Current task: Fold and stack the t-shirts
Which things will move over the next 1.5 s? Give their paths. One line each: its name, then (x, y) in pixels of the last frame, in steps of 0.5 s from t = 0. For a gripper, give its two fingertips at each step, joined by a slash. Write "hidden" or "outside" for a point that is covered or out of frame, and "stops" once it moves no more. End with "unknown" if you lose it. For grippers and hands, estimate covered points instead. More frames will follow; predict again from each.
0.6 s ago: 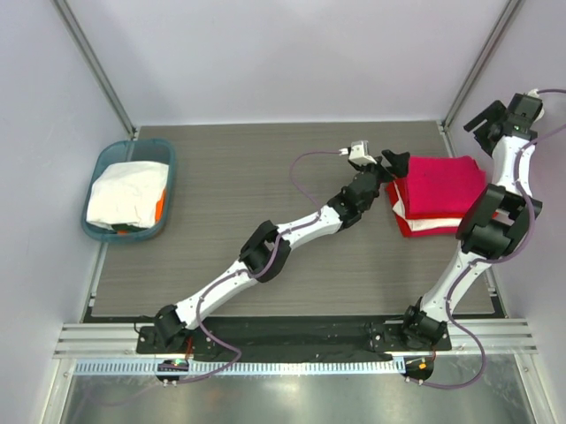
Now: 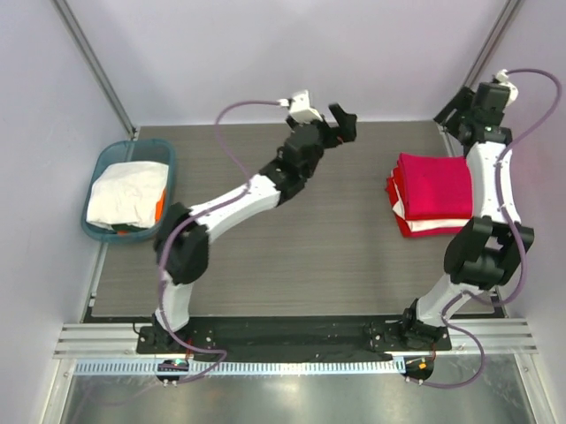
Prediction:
left gripper: (333, 105)/(355, 117) (268, 177)/(283, 193) (230, 215)/(245, 226) (216, 228)/(233, 234)
right gripper: (435, 120)/(448, 130) (368, 189)/(379, 200) (359, 212)/(367, 229) (369, 210)/(373, 230)

